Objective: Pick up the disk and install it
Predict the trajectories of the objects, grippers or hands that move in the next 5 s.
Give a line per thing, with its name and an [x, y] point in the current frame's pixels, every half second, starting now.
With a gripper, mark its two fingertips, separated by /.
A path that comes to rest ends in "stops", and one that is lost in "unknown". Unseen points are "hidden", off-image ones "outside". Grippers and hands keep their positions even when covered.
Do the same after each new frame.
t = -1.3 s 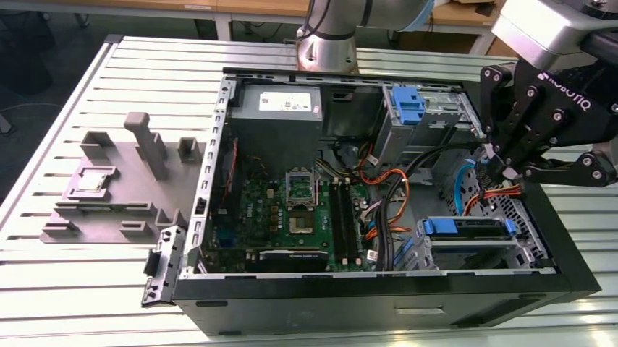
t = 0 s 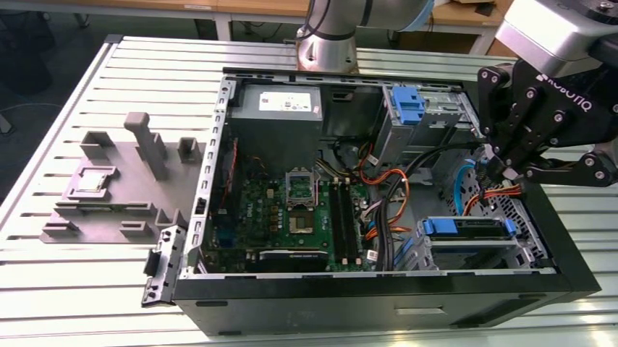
gripper: [487, 180]/[487, 180] [487, 179]/[487, 180] [487, 180]/[487, 180] [487, 180]/[487, 180] [489, 180]/[489, 180] [496, 180]/[496, 180] [503, 179]/[503, 179] [507, 179]/[507, 179] [507, 179]/[507, 179] [508, 180]/[508, 180] [516, 180]/[516, 180]

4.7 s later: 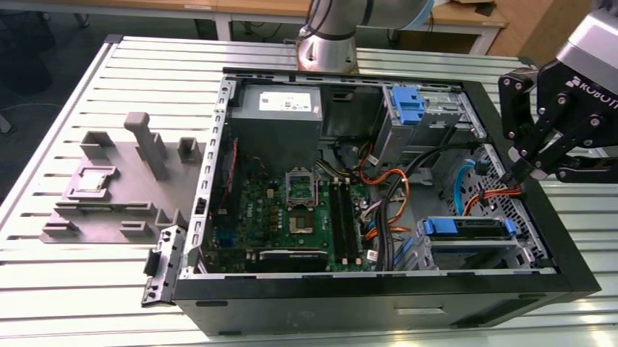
gripper: [511, 180]/[511, 180] [519, 180]/[519, 180] [523, 178]/[524, 178] [526, 175]/[526, 175] [527, 172]/[527, 173] [529, 170]/[529, 170] [531, 169]/[531, 169] [531, 168]/[531, 168] [529, 165]/[529, 165] [532, 167]/[532, 167] [533, 169]/[533, 169]

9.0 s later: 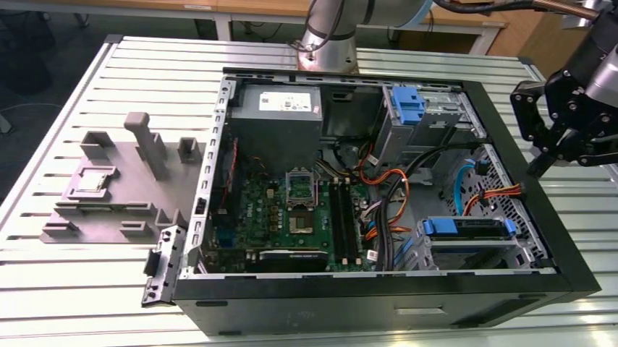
gripper: [535, 171]/[535, 171] [535, 172]/[535, 172] [535, 172]/[535, 172] [535, 172]/[535, 172] [531, 170]/[538, 173] [528, 168]/[542, 175] [525, 169]/[545, 178] [523, 172]/[543, 181] stops

